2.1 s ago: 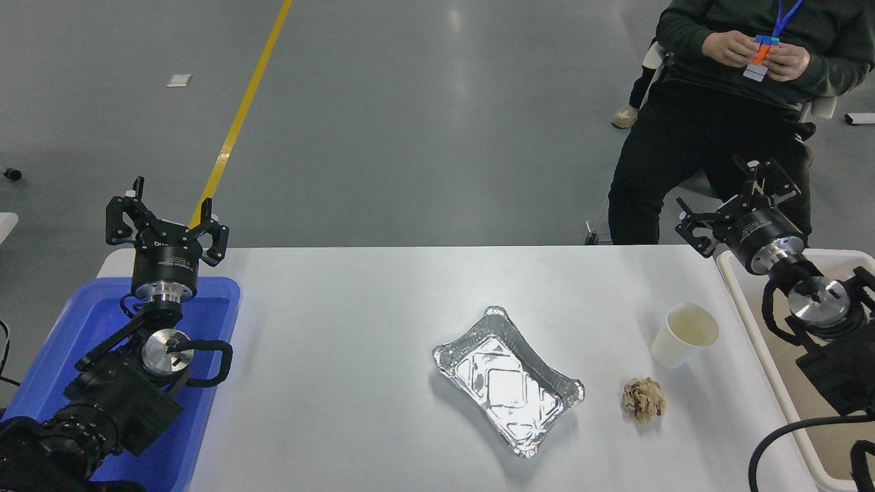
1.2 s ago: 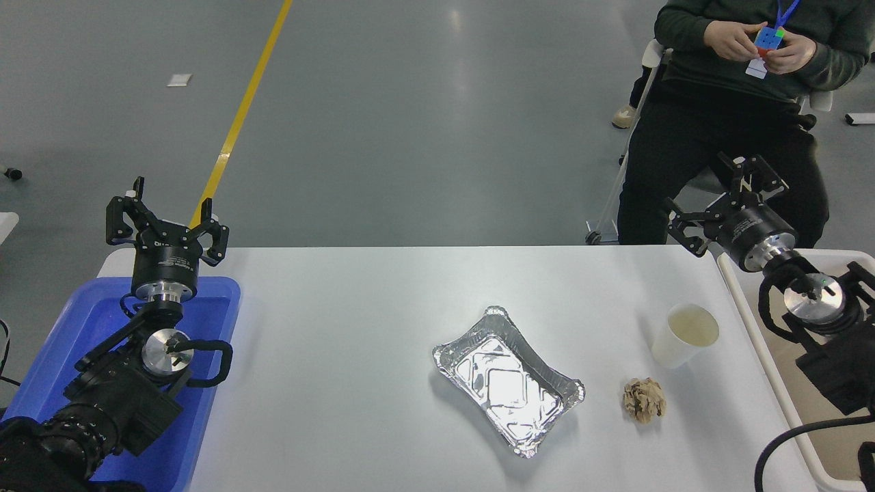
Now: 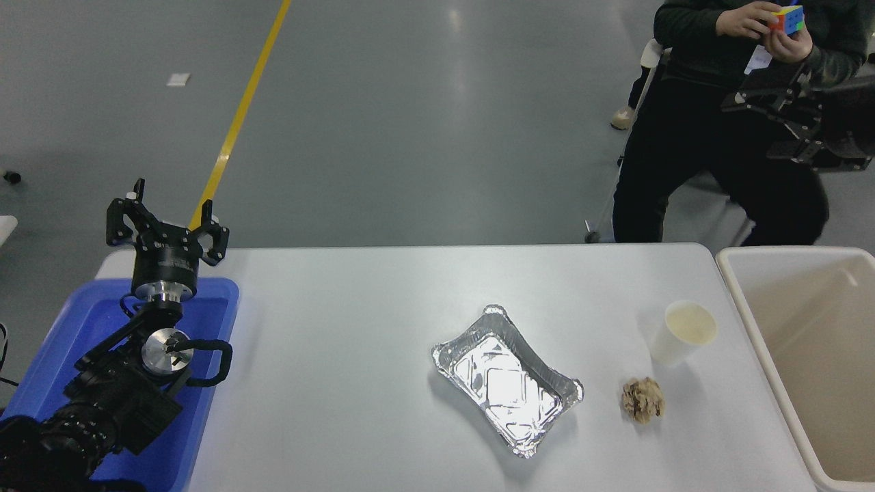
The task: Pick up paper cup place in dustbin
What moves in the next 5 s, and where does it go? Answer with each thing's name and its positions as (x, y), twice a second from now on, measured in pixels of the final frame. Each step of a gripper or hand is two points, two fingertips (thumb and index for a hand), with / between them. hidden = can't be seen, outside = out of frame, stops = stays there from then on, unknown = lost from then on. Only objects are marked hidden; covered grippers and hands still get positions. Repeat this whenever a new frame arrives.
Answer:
white paper cup: (684, 335) (684, 335) (684, 335) (684, 335) (684, 335) (684, 335) (684, 335) (684, 335) (685, 335) (691, 329) (692, 292)
multicolored puzzle cube: (787, 21) (773, 26) (773, 27) (780, 28) (783, 30) (782, 31) (775, 33) (776, 31) stops
left hand: (778, 7)/(775, 18) (763, 14)/(764, 30) (761, 21)/(767, 36) (769, 19)/(770, 32) (774, 18)/(773, 29) (774, 18)/(776, 28) (772, 18)/(772, 27) (776, 13)/(772, 24) (771, 17)/(769, 29) (772, 21)/(769, 34) (772, 15)/(771, 25)
right hand: (801, 26)/(779, 33) (797, 23)/(768, 48) (790, 25)/(778, 39) (797, 25)/(782, 41) (797, 25)/(780, 44) (794, 24)/(775, 44) (789, 25)/(781, 37) (792, 28)/(780, 41) (791, 25)/(781, 37) (790, 27)/(780, 38) (790, 27)/(773, 38)
robot's right gripper: (721, 114)/(765, 156) (674, 186)/(739, 196) (610, 259)/(678, 253) (574, 274)/(643, 280) (566, 286)/(633, 288) (648, 291)/(708, 276) (695, 301)/(754, 293) (701, 322)/(758, 318) (709, 333)/(734, 331) (717, 338)/(717, 338) (708, 306)/(708, 306)

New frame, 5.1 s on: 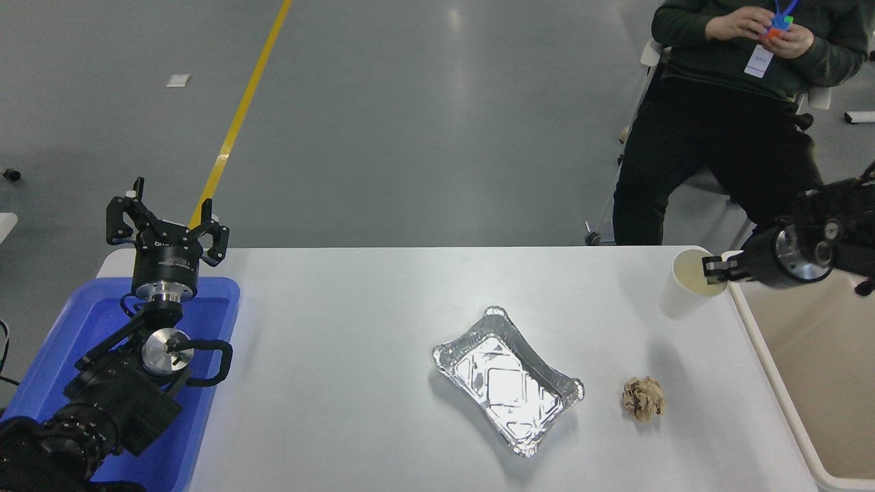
white paper cup: (692, 283) (738, 188) (820, 112) hidden hidden (860, 311) (841, 344) hidden hidden hidden hidden
left hand: (772, 14)/(771, 23) (762, 20)/(764, 41) (764, 19)/(766, 37) (763, 22)/(764, 43) (763, 24)/(767, 48) (765, 20)/(767, 42) (765, 17)/(762, 38) (760, 19)/(762, 38) (759, 18)/(762, 36) (758, 29)/(760, 45) (759, 17)/(757, 36)
robot's right gripper: (713, 287)/(713, 287) (773, 177)/(773, 177) outside outside outside (854, 333)/(854, 333) (848, 347)/(833, 398) (873, 312)/(853, 363) outside/(862, 225) (813, 33)/(821, 96) (671, 46)/(718, 85)

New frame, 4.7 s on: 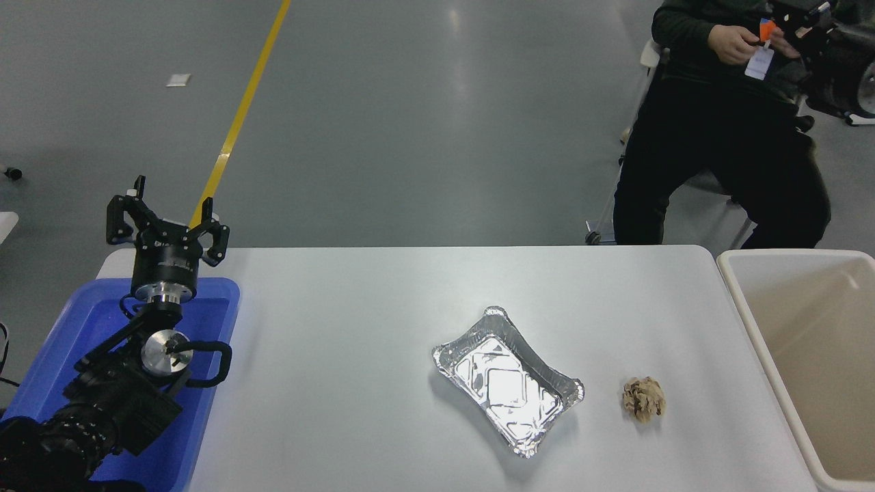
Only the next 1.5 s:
left hand: (756, 36)/(757, 49) (760, 11)/(757, 31) outside outside
robot's right gripper: (757, 15)/(779, 74) (622, 92)/(683, 112) (538, 237)/(612, 231) (560, 271)/(638, 268)

